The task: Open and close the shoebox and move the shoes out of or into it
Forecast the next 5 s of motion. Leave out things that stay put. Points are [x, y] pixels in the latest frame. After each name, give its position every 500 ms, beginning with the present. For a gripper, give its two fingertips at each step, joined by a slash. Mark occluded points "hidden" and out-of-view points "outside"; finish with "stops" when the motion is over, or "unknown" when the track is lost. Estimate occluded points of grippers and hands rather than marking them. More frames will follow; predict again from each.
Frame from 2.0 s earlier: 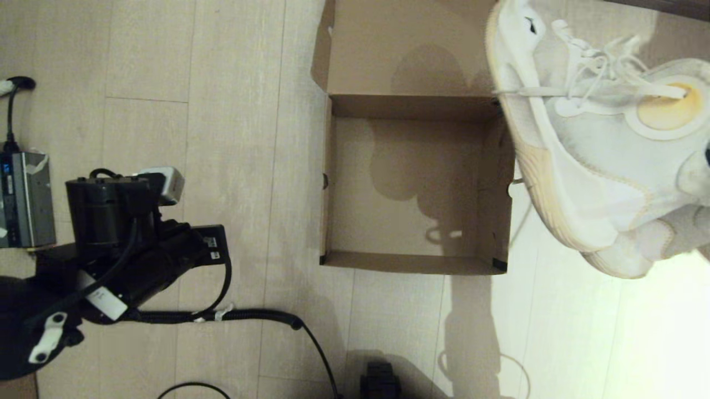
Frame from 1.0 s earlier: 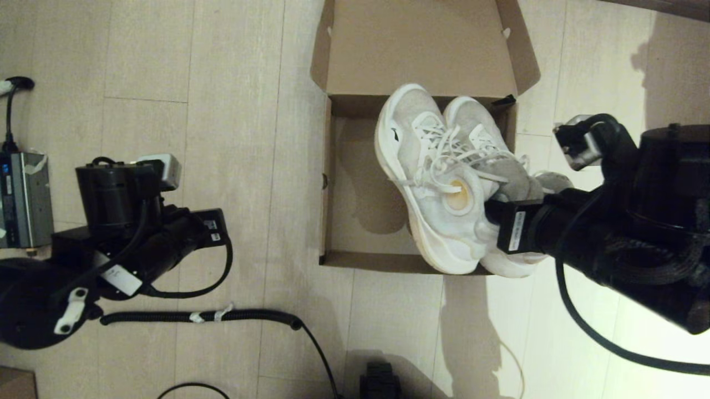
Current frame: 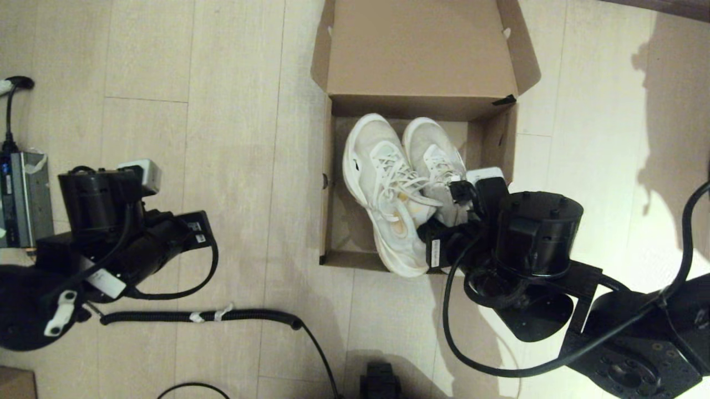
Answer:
robot's left gripper: [188, 223]/[190, 222] [185, 228]/[187, 227] [184, 224]/[186, 224] [196, 179]/[198, 179] [220, 120]/[221, 120] [215, 65]/[216, 64] [236, 78]/[236, 76] [255, 87]/[255, 86] [300, 118]/[300, 117] [311, 115]/[311, 114] [326, 118]/[327, 118]
robot's right gripper: [428, 219]/[446, 216] [427, 215]/[444, 213] [419, 207]/[455, 204] [452, 182]/[484, 180] [555, 129]/[557, 129] [617, 99]/[618, 100] [589, 117]/[589, 119] [566, 118]/[566, 119] [549, 109]/[548, 110] [518, 103]/[517, 105] [514, 99]/[513, 100]

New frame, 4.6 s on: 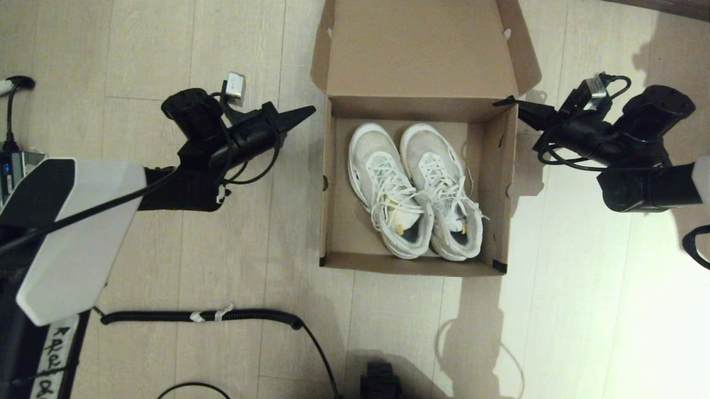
white sneaker: [388, 190] [392, 191] [394, 191] [381, 200] [376, 204] [365, 211] [351, 217] [339, 225] stops
white sneaker: [440, 192] [445, 194] [446, 195] [435, 210] [428, 216] [417, 222] [402, 228] [390, 234] stops
brown cardboard shoebox with hinged lid: [420, 133] [428, 134] [430, 135] [424, 142] [420, 146] [406, 150] [390, 156] [377, 163] [381, 161] [387, 156] [391, 152]
robot's left gripper: [312, 116]/[312, 115] [331, 120]/[331, 120] [332, 123]/[333, 123] [324, 144]/[325, 144] [301, 110]/[302, 109] [310, 123]/[311, 123] [299, 119]/[299, 119] [296, 110]/[297, 110] [310, 108]/[311, 108] [311, 105]/[312, 105] [286, 111]/[286, 111]
robot's right gripper: [514, 103]/[514, 104] [513, 101]/[512, 102] [509, 108]/[508, 110] [500, 128]/[499, 129] [491, 131]/[490, 133] [481, 136]/[481, 137] [457, 141]/[457, 142] [449, 149]/[449, 150] [473, 142]/[472, 143] [477, 118]/[476, 120] [480, 108]/[480, 109]

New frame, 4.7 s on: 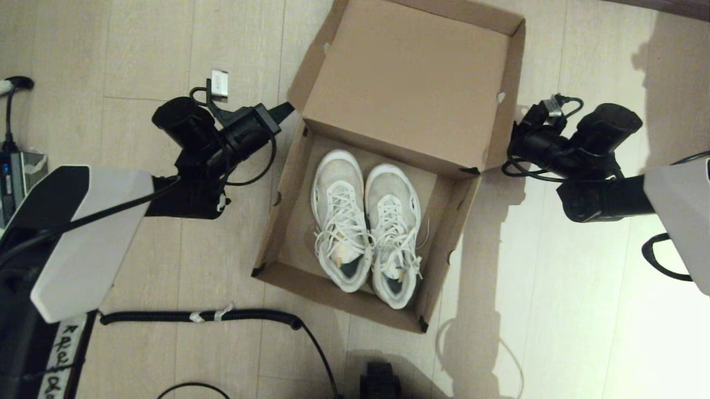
brown cardboard shoebox with hinged lid: [389, 154] [393, 150] [397, 146] [400, 143] [405, 138] [413, 133] [414, 141] [388, 190] [367, 227] stops
robot's left gripper: [298, 106]/[298, 106] [285, 129]/[286, 128] [280, 157]/[280, 156] [275, 159]/[276, 159] [273, 155]/[273, 154] [268, 146]/[268, 146] [261, 137]/[261, 137] [232, 115]/[233, 114] [204, 59]/[205, 58] [222, 93]/[223, 92] [242, 140]/[242, 139]
robot's right gripper: [477, 115]/[477, 117] [485, 98]/[484, 100] [497, 75]/[496, 77] [503, 68]/[502, 70] [505, 65]/[503, 68] [518, 61]/[516, 64] [549, 70]/[547, 73] [563, 103]/[560, 107] [571, 142]/[568, 147] [538, 149]/[536, 152] [502, 158]/[502, 159]

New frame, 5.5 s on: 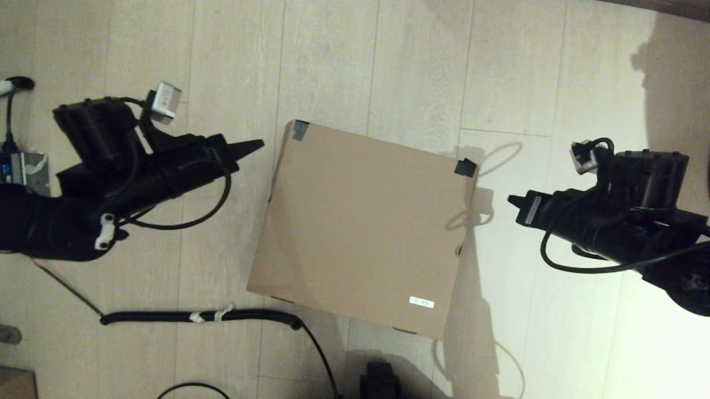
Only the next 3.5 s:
brown cardboard shoebox with hinged lid: [363, 228] [364, 225] [366, 222] [379, 218] [399, 216] [407, 215] stops
robot's left gripper: [256, 150]/[257, 150] [261, 193]/[262, 193] [267, 214]/[269, 214] [291, 216]/[292, 216] [306, 201]/[307, 201] [261, 203]/[262, 203] [102, 174]/[104, 174] outside
robot's right gripper: [509, 198]/[510, 198] [489, 211]/[491, 212] [466, 204]/[468, 205] [473, 186]/[475, 186] [513, 190]/[515, 190] [558, 172]/[560, 172] [660, 231]/[663, 231] outside

